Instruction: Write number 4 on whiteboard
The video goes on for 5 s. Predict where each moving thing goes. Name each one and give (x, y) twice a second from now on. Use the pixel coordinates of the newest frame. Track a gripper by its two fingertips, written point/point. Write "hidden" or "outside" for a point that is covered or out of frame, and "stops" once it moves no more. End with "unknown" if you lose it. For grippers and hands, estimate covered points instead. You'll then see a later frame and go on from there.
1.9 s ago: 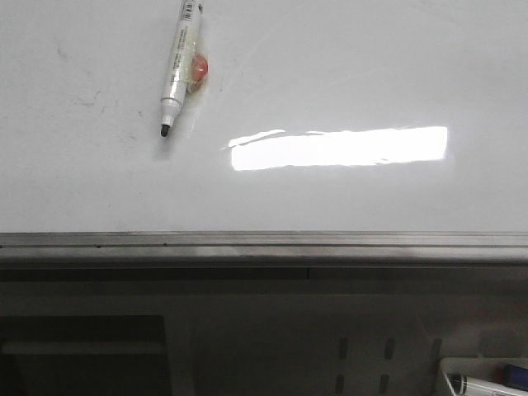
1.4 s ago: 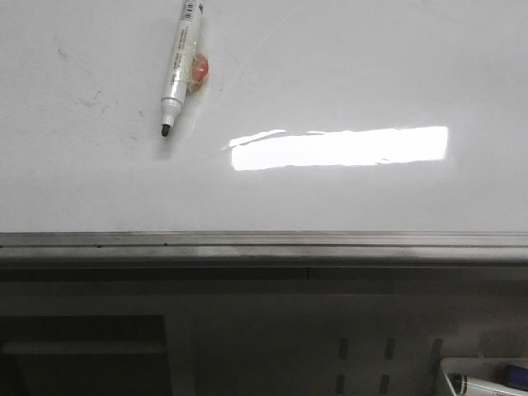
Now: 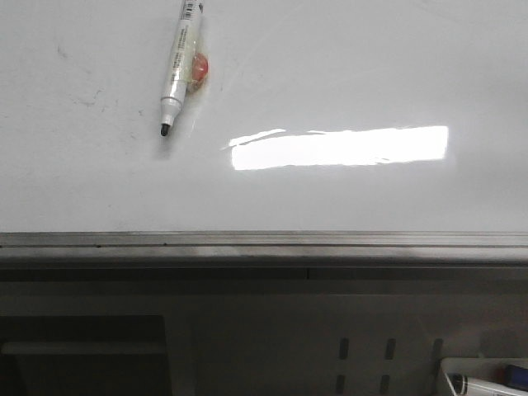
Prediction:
white marker with taped red magnet: (182, 60) (182, 60) (182, 60) (183, 60) (200, 62) (243, 74) (228, 74) (226, 55) (245, 22) (251, 15) (248, 6)
robot's left gripper: outside outside (149, 30)/(190, 17) (186, 88)/(219, 81) (208, 91)/(217, 91) (216, 126)/(217, 136) (188, 135)/(181, 151) (186, 109)/(177, 126) (220, 75)/(211, 92) (225, 67)/(216, 84) outside/(260, 13)
robot's right gripper: outside outside outside outside outside outside outside outside (265, 184)/(282, 101) (252, 149)/(264, 118) (240, 107)/(256, 86)

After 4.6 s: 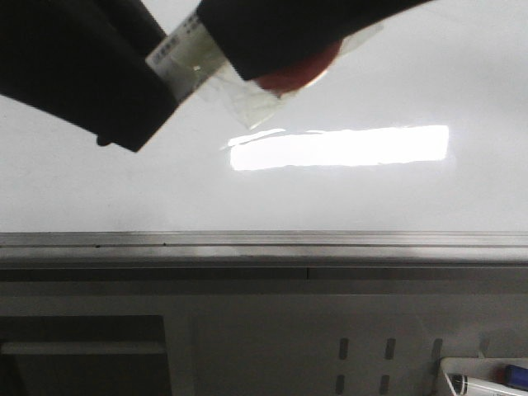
white marker with taped red magnet: (252, 15) (247, 4) (346, 34) (350, 8) (377, 4) (363, 0) (384, 0) (481, 0) hidden hidden (330, 0)
robot's left gripper: (225, 67)/(216, 84) outside outside outside stops
robot's right gripper: (252, 148)/(263, 119) (240, 85)/(257, 67) (392, 155)/(399, 134) (388, 48)/(406, 39) (401, 70)/(419, 65) (389, 46)/(403, 40) (450, 12)/(457, 3) outside outside (411, 5)/(429, 5) (357, 41)/(376, 37)

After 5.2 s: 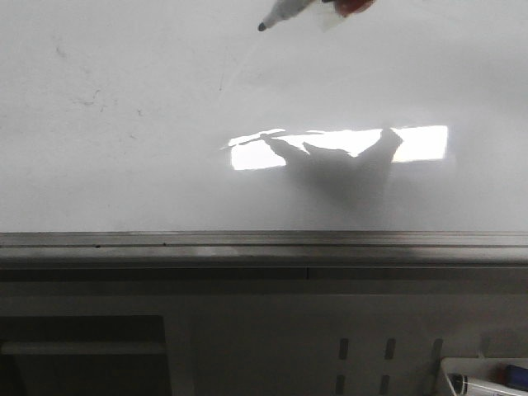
white marker with taped red magnet: (330, 0) (340, 6) (348, 10) (357, 8) (347, 36) (328, 69) (340, 74) (398, 45) (396, 0) (355, 12) (360, 34)
robot's right gripper: (358, 38)/(377, 31) (383, 24)/(401, 16) (355, 82)/(371, 73) (374, 72)/(391, 64) (361, 107)/(377, 98) (334, 141)/(350, 131) (350, 149)/(366, 141) (439, 126)/(455, 120) (448, 20)/(465, 16) (355, 74)/(371, 68) (378, 74)/(395, 68)

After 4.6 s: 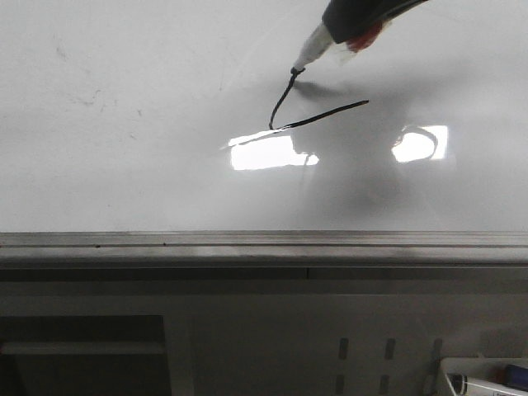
white marker with taped red magnet: (347, 15) (363, 38) (375, 70) (374, 122) hidden (82, 0) hidden hidden hidden hidden hidden
robot's left gripper: outside outside outside outside outside outside outside outside outside outside (162, 30)/(174, 26)
robot's right gripper: (358, 79)/(374, 72) (378, 74)/(395, 68) (391, 166)/(407, 159) (388, 207)/(404, 198) outside outside outside stops

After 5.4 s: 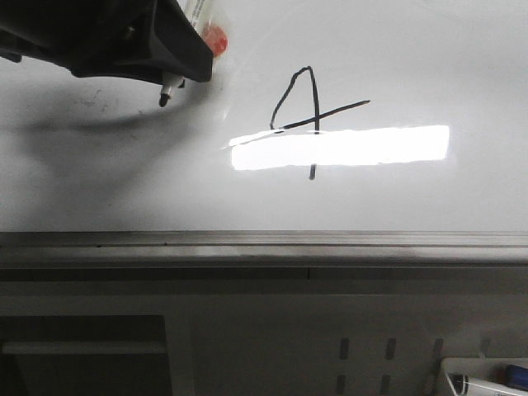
white marker with taped red magnet: (191, 30) (219, 53) (230, 57) stops
robot's left gripper: (231, 49)/(244, 44) (257, 84)/(270, 81) (265, 96)/(278, 93) (259, 97)/(286, 90) (245, 76)/(313, 53) outside stops

